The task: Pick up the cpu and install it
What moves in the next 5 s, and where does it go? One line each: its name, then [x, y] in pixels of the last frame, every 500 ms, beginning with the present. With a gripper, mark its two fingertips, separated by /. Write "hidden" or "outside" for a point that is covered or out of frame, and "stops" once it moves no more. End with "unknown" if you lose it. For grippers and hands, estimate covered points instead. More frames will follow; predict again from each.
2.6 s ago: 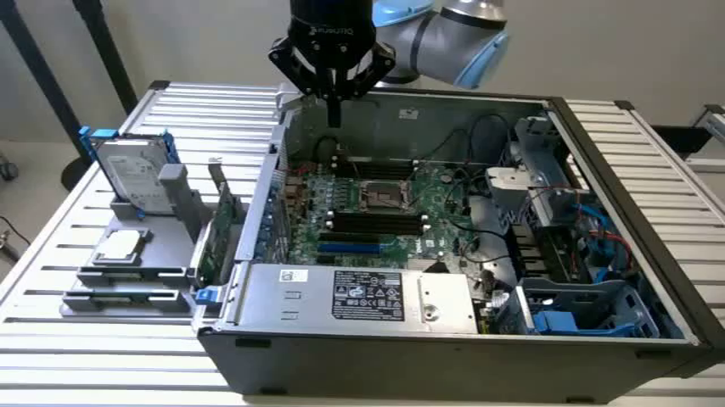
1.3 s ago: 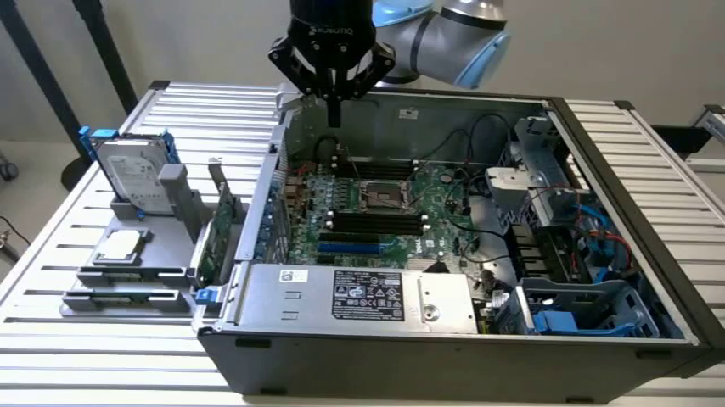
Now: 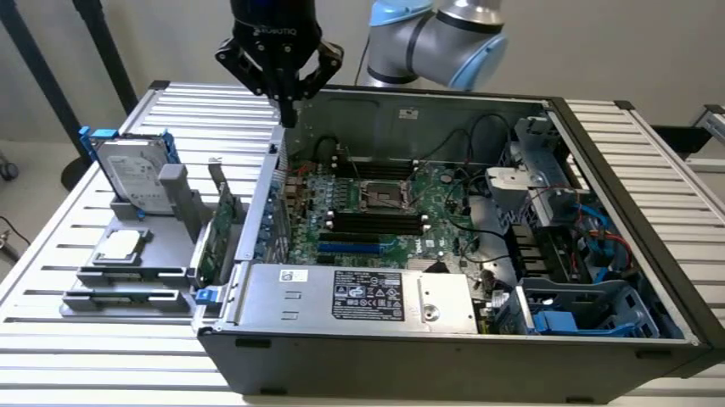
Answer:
gripper: [292, 124]/[291, 124] [273, 125]/[272, 125] [253, 125]/[252, 125] [234, 126]/[233, 126] [214, 127]/[214, 127] [195, 128]/[195, 128] [176, 129]/[175, 129] [157, 130]/[156, 130] [137, 131]/[137, 131] [118, 132]/[118, 132] [99, 133]/[98, 133]

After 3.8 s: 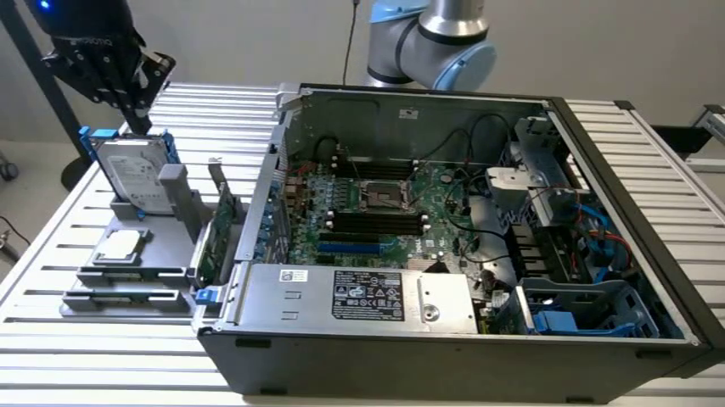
gripper: [145, 131]/[145, 131] [126, 132]/[125, 132] [107, 133]/[106, 132] [88, 134]/[87, 134] [83, 131]/[83, 131] [83, 131]/[83, 131] [83, 131]/[83, 131] [83, 131]/[82, 131] [91, 132]/[75, 131] [100, 136]/[69, 134] [104, 143]/[67, 141]

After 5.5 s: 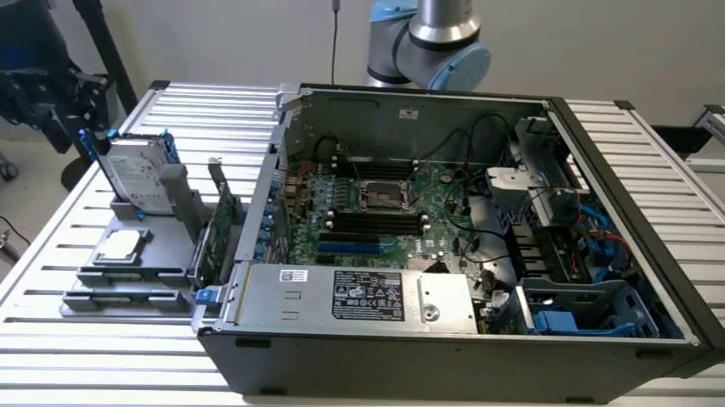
gripper: [105, 151]/[68, 149] [107, 157]/[68, 156] [112, 162]/[68, 163] [114, 168]/[70, 170] [115, 176]/[72, 177] [116, 184]/[73, 186] [118, 192]/[75, 193] [120, 197]/[77, 199] [123, 202]/[81, 204] [126, 207]/[84, 209] [128, 212]/[88, 213]

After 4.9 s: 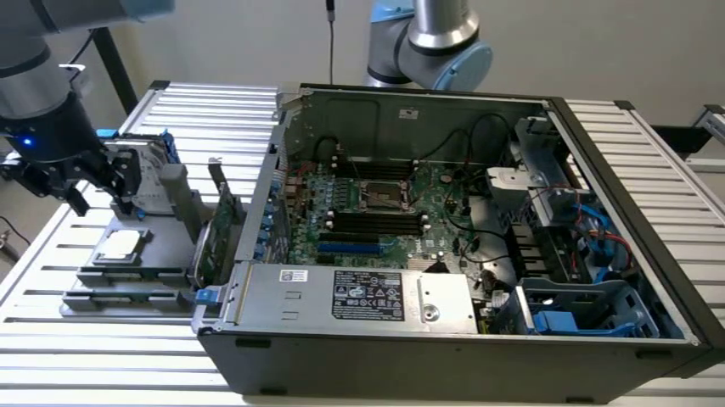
gripper: [128, 211]/[87, 212] [130, 215]/[90, 217] [131, 220]/[91, 222] [131, 226]/[91, 228] [132, 233]/[93, 234] [133, 238]/[95, 239] [136, 240]/[98, 242] stops

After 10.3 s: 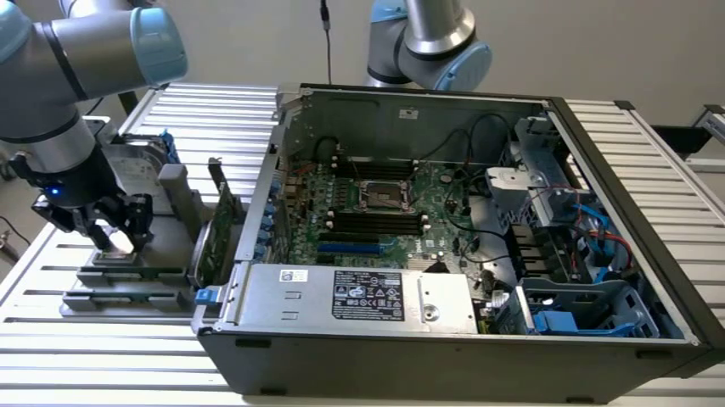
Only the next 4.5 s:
square silver CPU: [121, 245] [121, 245] [121, 244] [119, 239] [114, 232] [107, 221] [101, 211] [96, 201] [93, 191] [93, 179]
gripper: [139, 246]/[107, 246] [139, 245]/[107, 245] [139, 243]/[107, 243] [137, 240]/[105, 240] [134, 233]/[101, 233] [128, 223]/[94, 223] [121, 213]/[87, 212] [116, 202]/[80, 201] [114, 191]/[77, 190] [114, 179]/[75, 179]

